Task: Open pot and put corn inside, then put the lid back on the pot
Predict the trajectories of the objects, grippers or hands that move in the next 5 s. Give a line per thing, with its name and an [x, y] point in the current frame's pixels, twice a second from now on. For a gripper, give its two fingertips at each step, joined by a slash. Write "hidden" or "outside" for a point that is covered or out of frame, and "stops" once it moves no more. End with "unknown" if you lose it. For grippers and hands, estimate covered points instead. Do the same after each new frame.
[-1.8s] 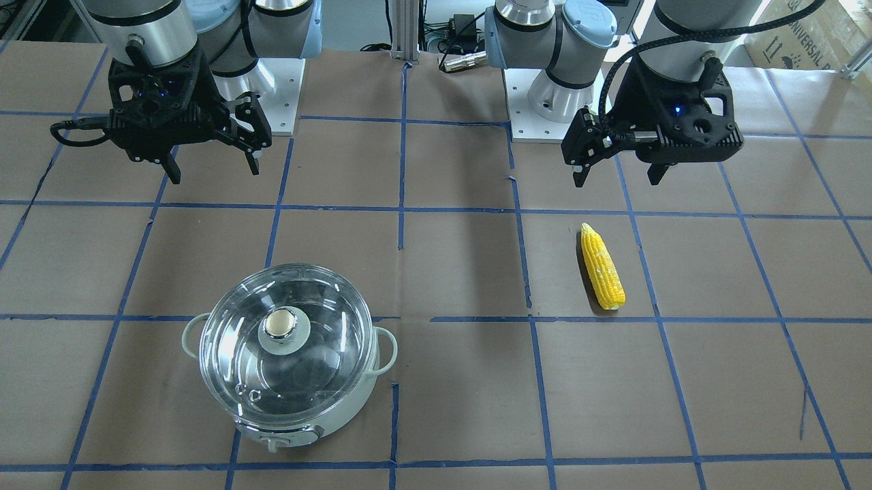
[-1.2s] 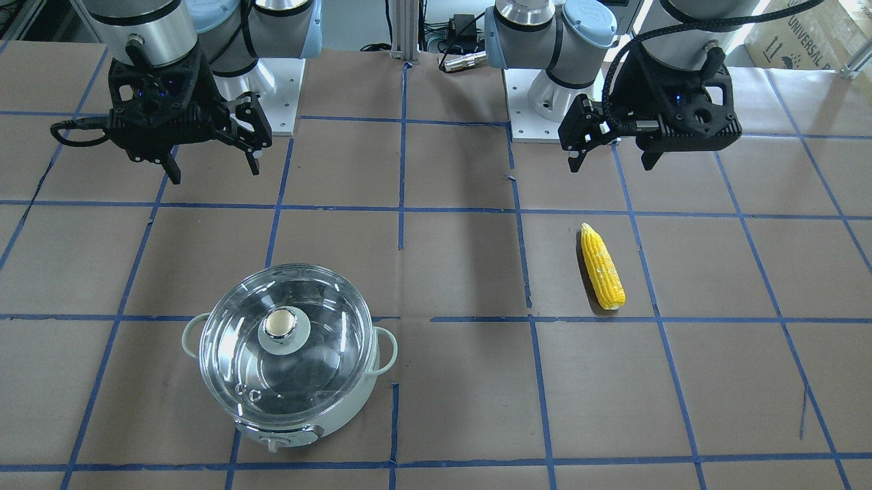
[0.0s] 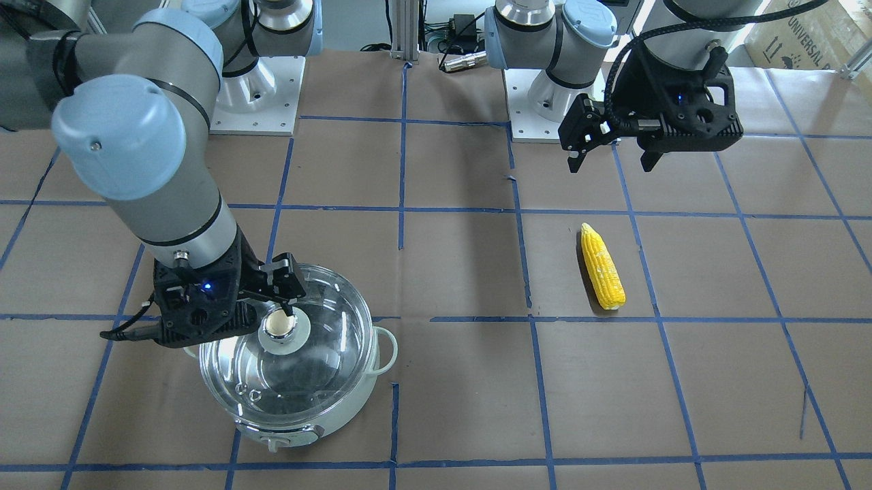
glass pot lid: [286, 340] [286, 340] [286, 339] [281, 330] [277, 320] [271, 306] [249, 241] [229, 184] stops
robot's left gripper: [641, 168]/[574, 170] [638, 172]/[572, 173] [641, 172]/[574, 174] [645, 173]/[579, 175] [650, 170]/[584, 172] [654, 169]/[587, 171] [676, 198]/[614, 197] [665, 258]/[614, 260] [639, 278]/[594, 281] [625, 279]/[584, 281] [614, 280]/[592, 282]
robot's right gripper: [292, 316]/[226, 331] [299, 329]/[239, 343] [310, 328]/[253, 342] [308, 329]/[258, 342] [300, 331]/[266, 340] [285, 290]/[248, 299] [248, 192]/[209, 200] [242, 164]/[204, 170] stops

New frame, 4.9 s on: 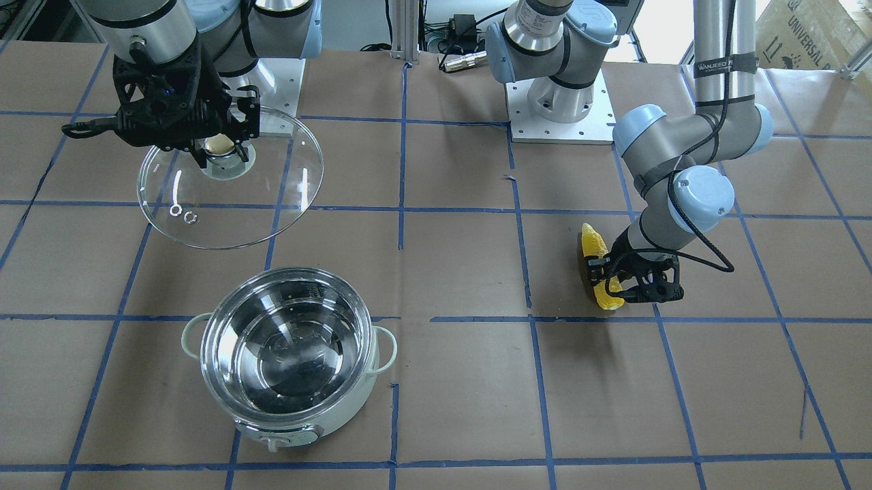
glass pot lid: [230, 178] [230, 178] [230, 178] [230, 178] [230, 178] [230, 178] [230, 178] [230, 178] [228, 178] [245, 223] [267, 280]
yellow corn cob: [601, 267] [546, 272] [492, 278] [430, 296] [367, 318] [334, 333] [315, 343] [282, 355] stops
robot's left gripper: [616, 280]/[590, 282] [593, 281]/[581, 282] [507, 294]/[492, 294] [432, 304]/[415, 304] [372, 335]/[354, 335] [340, 348]/[322, 348] [344, 354]/[312, 353] [403, 349]/[334, 346] [539, 319]/[469, 316] [654, 231]/[589, 230] [675, 190]/[607, 191]
robot's right gripper: [244, 159]/[207, 165] [244, 159]/[208, 165] [244, 159]/[208, 165] [244, 160]/[207, 166] [244, 160]/[208, 166] [244, 160]/[207, 166] [244, 160]/[207, 166] [243, 160]/[207, 166] [241, 159]/[204, 165] [250, 208]/[212, 216] [294, 289]/[257, 299]

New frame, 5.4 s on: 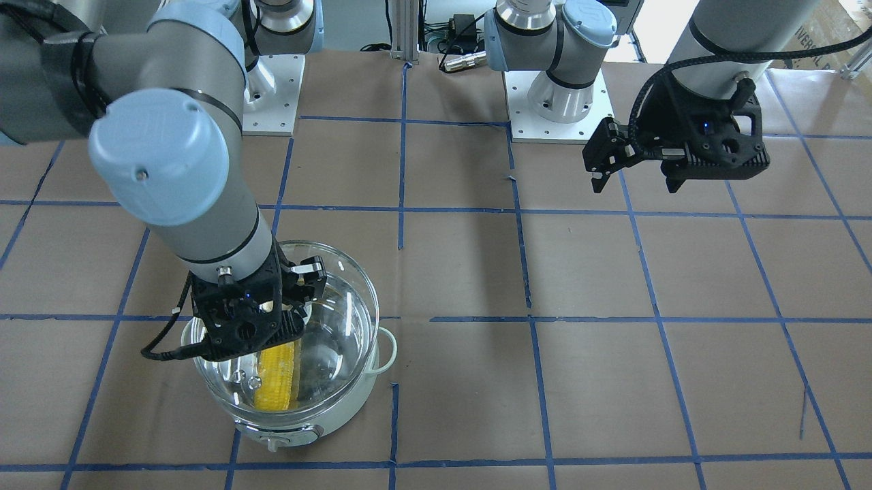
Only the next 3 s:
glass pot lid: [283, 321] [284, 331] [285, 336] stops
robot's right gripper: [303, 321]/[267, 332] [301, 329]/[266, 339] [301, 330]/[267, 340] [301, 330]/[267, 340] [307, 328]/[263, 341] [295, 309]/[244, 323] [257, 231]/[203, 242]

